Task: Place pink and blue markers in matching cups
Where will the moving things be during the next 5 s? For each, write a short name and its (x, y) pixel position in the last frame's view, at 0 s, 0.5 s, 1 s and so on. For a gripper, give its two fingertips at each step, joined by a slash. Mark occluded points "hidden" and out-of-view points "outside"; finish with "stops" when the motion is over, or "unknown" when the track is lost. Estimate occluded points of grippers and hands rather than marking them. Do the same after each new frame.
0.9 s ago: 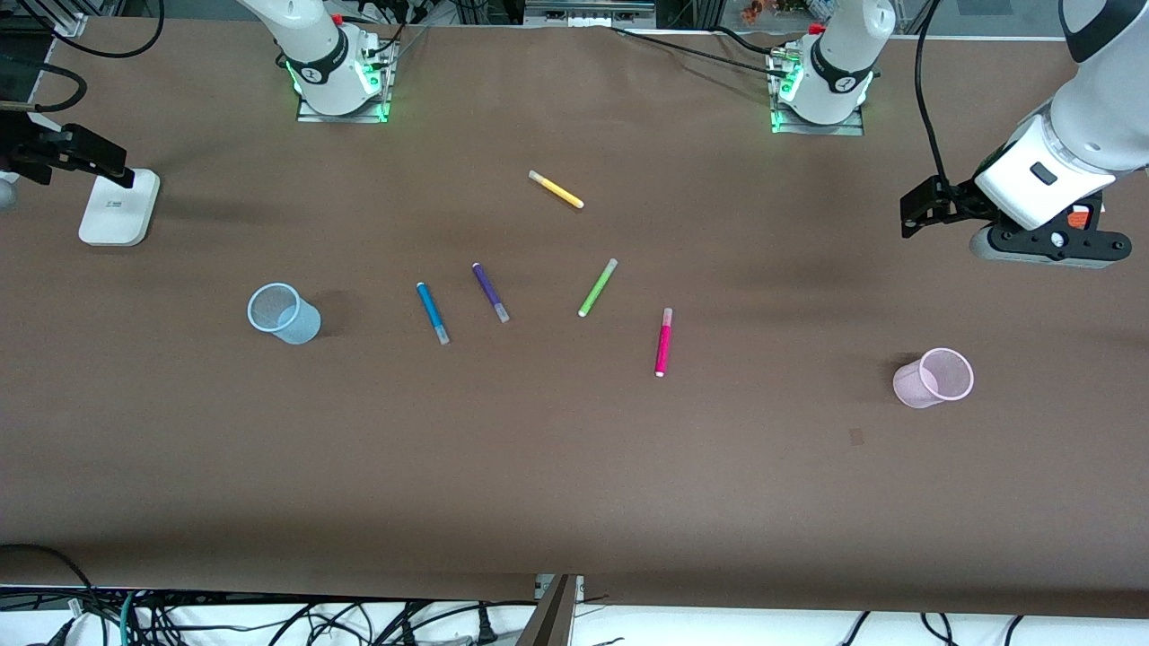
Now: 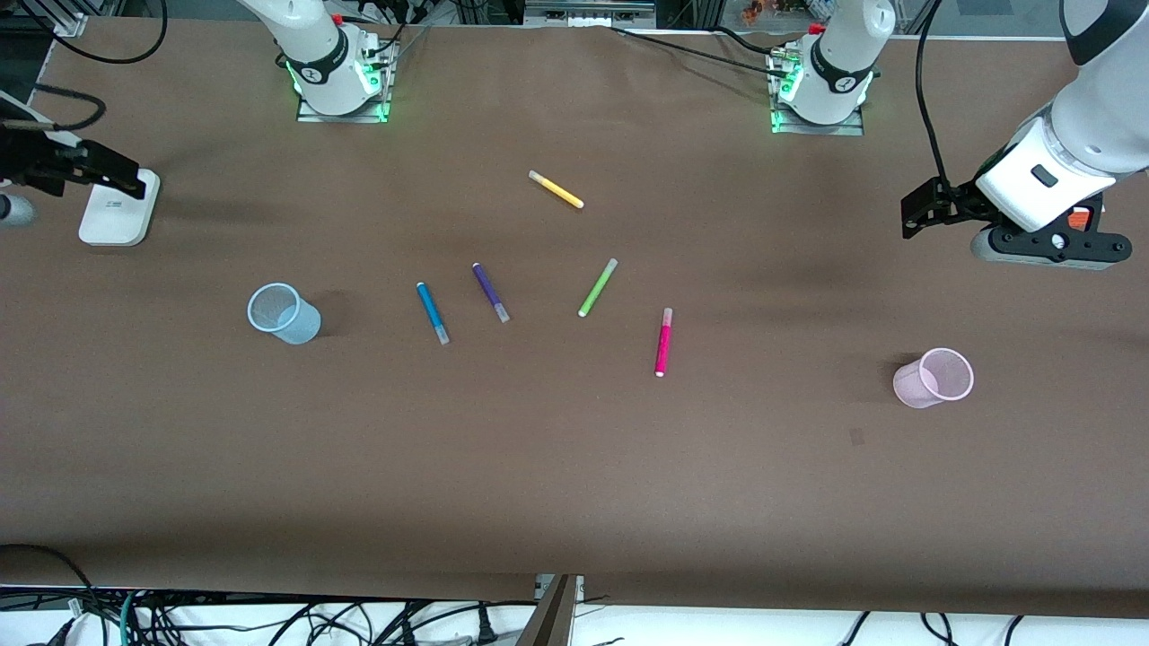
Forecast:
blue marker: (433, 312) (433, 312) (433, 312) hidden hidden hidden hidden hidden hidden (277, 317) (280, 309)
pink marker: (664, 341) (664, 341) (664, 341) (664, 341) (664, 341) hidden hidden hidden hidden hidden (902, 384)
robot's left gripper: (906, 231)/(978, 237) (885, 235)/(955, 243) (766, 275)/(828, 286) (695, 310)/(748, 318) (668, 329)/(716, 336) (651, 339)/(697, 345) (647, 339)/(688, 345) (655, 342)/(671, 344) (667, 345)/(677, 346) (786, 339)/(798, 343) (911, 369)/(922, 377)
robot's right gripper: (67, 191)/(141, 194) (193, 282)/(256, 276) (318, 326)/(373, 311) (397, 341)/(444, 322) (413, 345)/(456, 327) (430, 340)/(449, 332) (424, 346)/(432, 342) (335, 329)/(342, 322) (284, 327)/(287, 318) (290, 322)/(290, 312) (290, 303)/(289, 294)

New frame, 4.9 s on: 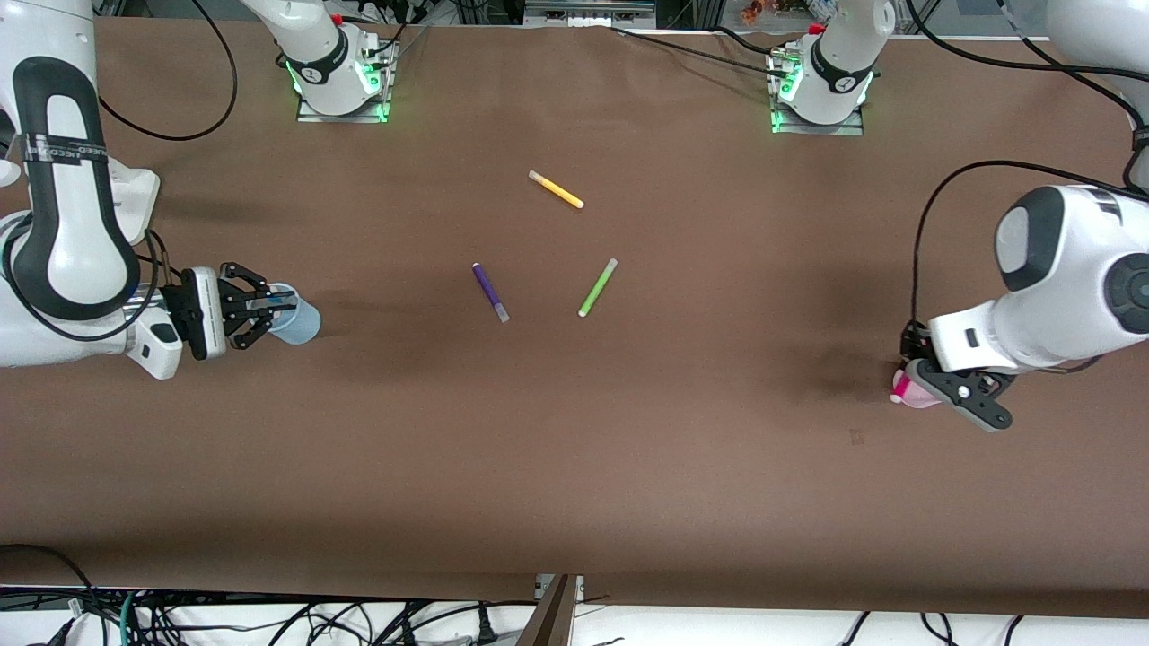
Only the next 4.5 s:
robot's left gripper: (902, 363)/(913, 371) (934, 386)/(943, 396) (925, 385)/(931, 395) (921, 372)/(943, 407) (939, 362)/(972, 408) (923, 262)/(983, 302) (876, 229)/(948, 249) (871, 229)/(943, 249) (876, 215)/(947, 238) (888, 209)/(960, 228)
robot's right gripper: (293, 304)/(292, 295) (293, 309)/(291, 294) (254, 329)/(257, 278) (234, 315)/(271, 285) (210, 277)/(270, 273) (98, 193)/(169, 195) (65, 169)/(139, 174) (59, 176)/(134, 182) stops

